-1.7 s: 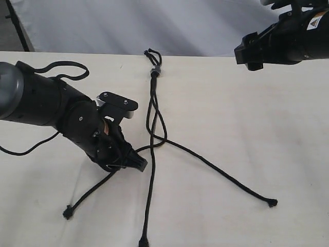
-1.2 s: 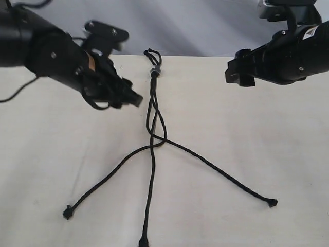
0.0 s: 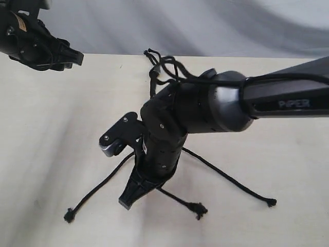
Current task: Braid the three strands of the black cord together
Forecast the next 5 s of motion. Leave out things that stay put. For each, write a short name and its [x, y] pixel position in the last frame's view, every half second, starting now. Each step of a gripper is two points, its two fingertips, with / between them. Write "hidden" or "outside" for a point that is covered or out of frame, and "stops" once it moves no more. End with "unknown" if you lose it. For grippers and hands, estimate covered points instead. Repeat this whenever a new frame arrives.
black three-strand cord: [158, 145] [156, 143] [154, 144] [152, 145] [153, 148] [154, 149] [154, 150] [154, 150] [153, 150] [152, 152] [154, 153]
robot's left gripper: [47, 58]/[73, 65] [46, 58]/[73, 66] [46, 59]/[73, 66] [46, 60]/[72, 67] [46, 60]/[72, 67] [49, 63]/[75, 69] [125, 123]/[148, 140] [150, 195]/[170, 217] [157, 207]/[159, 209] [120, 147]/[120, 148] [153, 206]/[154, 207]
robot's right gripper: [150, 187]/[151, 186] [182, 147]/[182, 145] [186, 160]/[186, 159] [150, 173]/[150, 172] [195, 165]/[195, 164] [189, 180]/[197, 150] [218, 91]/[244, 65] [225, 90]/[252, 65] [225, 89]/[252, 65] [225, 89]/[252, 65] [225, 85]/[252, 61]

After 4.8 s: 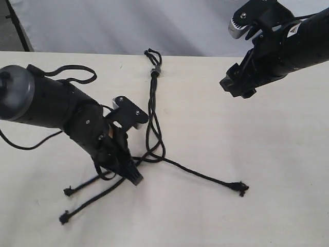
black three-strand cord: [152, 152] [158, 153] [156, 154] [155, 155] [155, 155] [155, 155] [154, 152] [153, 148] [149, 151] [143, 153] [144, 155]
robot's left gripper: [125, 174]/[126, 175] [144, 179]/[145, 180] [131, 179]/[131, 180] [128, 138]/[144, 153] [65, 59]/[88, 68] [61, 58]/[83, 67] stops
robot's right gripper: [225, 86]/[252, 62] [224, 85]/[252, 61] [224, 85]/[252, 61] [218, 88]/[247, 67] [145, 163]/[170, 131] [127, 246]/[153, 208] [148, 245]/[160, 224] [170, 177]/[170, 176] [178, 201]/[178, 199] [156, 208]/[156, 206] [184, 205]/[186, 192]

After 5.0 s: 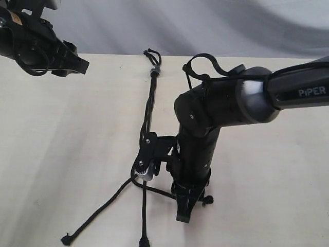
black three-strand cord: [144, 155] [144, 157] [144, 157] [144, 157] [145, 157] [149, 155] [151, 151] [155, 153] [157, 155] [158, 154] [162, 154]
robot's left gripper: [60, 60]/[83, 69] [70, 84]/[92, 94] [133, 168]/[153, 187] [140, 226]/[160, 246] [145, 231]/[154, 240] [132, 207]/[133, 209] [132, 183]/[133, 184] [136, 198]/[136, 199] [152, 206]/[152, 208] [134, 201]/[134, 202] [158, 215]/[174, 238]
robot's right gripper: [184, 205]/[186, 192] [175, 135]/[190, 96] [207, 92]/[233, 52] [246, 66]/[281, 38] [236, 62]/[270, 34] stops

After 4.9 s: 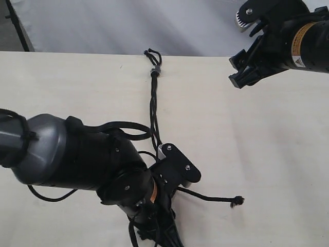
robot's left gripper: [159, 220]/[167, 233] [155, 212]/[170, 238] [131, 108]/[145, 120] [94, 79]/[95, 79] [94, 81]/[95, 81] outside outside outside outside stops
robot's right gripper: [234, 62]/[268, 34] [234, 62]/[268, 35] [233, 62]/[268, 35] [232, 61]/[268, 36] [231, 60]/[267, 36] [230, 59]/[266, 35] [230, 59]/[266, 35] [230, 59]/[266, 35] [228, 58]/[264, 34] [228, 58]/[264, 33] [228, 61]/[268, 59]

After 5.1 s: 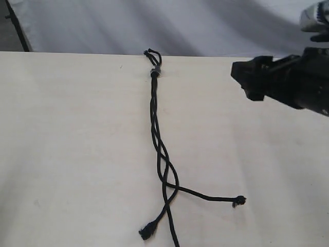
robot's right gripper: [238, 68]/[278, 68] [305, 113]/outside outside outside outside outside outside outside outside stops

